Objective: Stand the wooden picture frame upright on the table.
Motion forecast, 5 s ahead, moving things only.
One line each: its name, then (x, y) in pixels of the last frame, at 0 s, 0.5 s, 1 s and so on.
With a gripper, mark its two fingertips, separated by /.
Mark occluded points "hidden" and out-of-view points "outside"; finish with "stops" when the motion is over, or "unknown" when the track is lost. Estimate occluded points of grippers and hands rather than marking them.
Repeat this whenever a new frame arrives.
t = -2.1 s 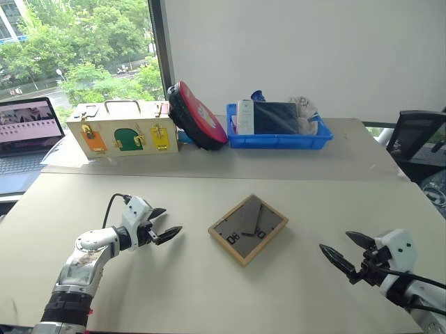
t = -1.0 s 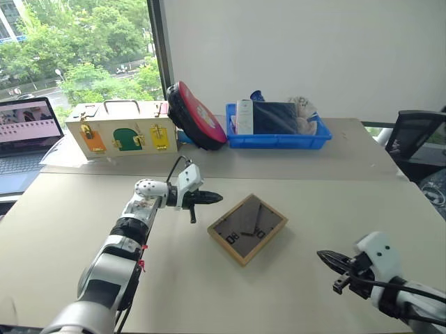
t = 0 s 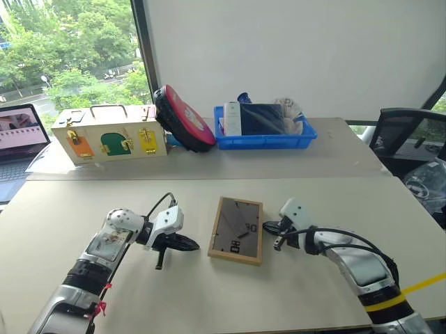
wooden picture frame: (237, 230) (226, 233) (228, 235) (226, 235) (227, 235) (227, 235) (228, 233) (229, 231) (230, 229) (233, 226) (238, 223)
left gripper: (199, 248)/(199, 246) (202, 252)/(200, 250) (200, 242)/(200, 240) (202, 226)/(201, 224) (196, 225)/(195, 223) (190, 224)/(189, 222) (199, 232)/(194, 229) (211, 237)/(204, 237) (222, 242)/(214, 244) (224, 242)/(217, 245) (222, 239)/(218, 242)
right gripper: (263, 226)/(263, 224) (246, 224)/(247, 222) (250, 233)/(251, 231) (252, 246)/(252, 244) (259, 236)/(260, 234) (267, 227)/(268, 225) (262, 226)/(264, 224) (258, 230)/(260, 228) (254, 234)/(255, 232) (257, 227)/(257, 225) (263, 204)/(264, 202)

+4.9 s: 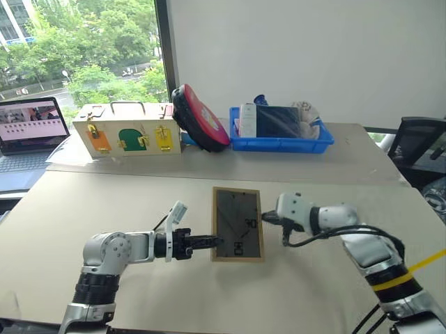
wooden picture frame: (238, 224) (241, 219) (245, 215) (248, 213) (251, 218) (250, 218) (249, 210) (252, 210) (252, 203) (243, 188) (230, 180)
left gripper: (224, 241)/(219, 244) (225, 235)/(221, 238) (229, 231)/(224, 233) (231, 228)/(227, 230) (233, 231)/(229, 234) (233, 229)/(228, 232) (230, 220)/(225, 223) (229, 219)/(223, 221) (210, 207)/(201, 206) (180, 202)/(175, 194) (183, 212)/(175, 200)
right gripper: (261, 218)/(261, 216) (258, 201)/(261, 194) (253, 198)/(258, 185) (248, 202)/(256, 184) (250, 218)/(258, 198) (264, 218)/(272, 197) (295, 206)/(301, 181) (271, 210)/(268, 185) (269, 200)/(265, 185) (257, 191)/(253, 178) (235, 192)/(238, 187)

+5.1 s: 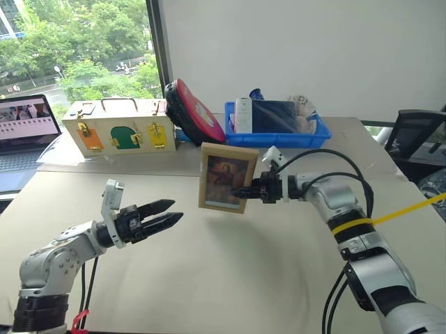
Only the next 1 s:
wooden picture frame: (228, 178) (230, 190) (225, 198)
right gripper: (231, 193)/(236, 189) (233, 203)/(238, 198) (229, 217)/(236, 208)

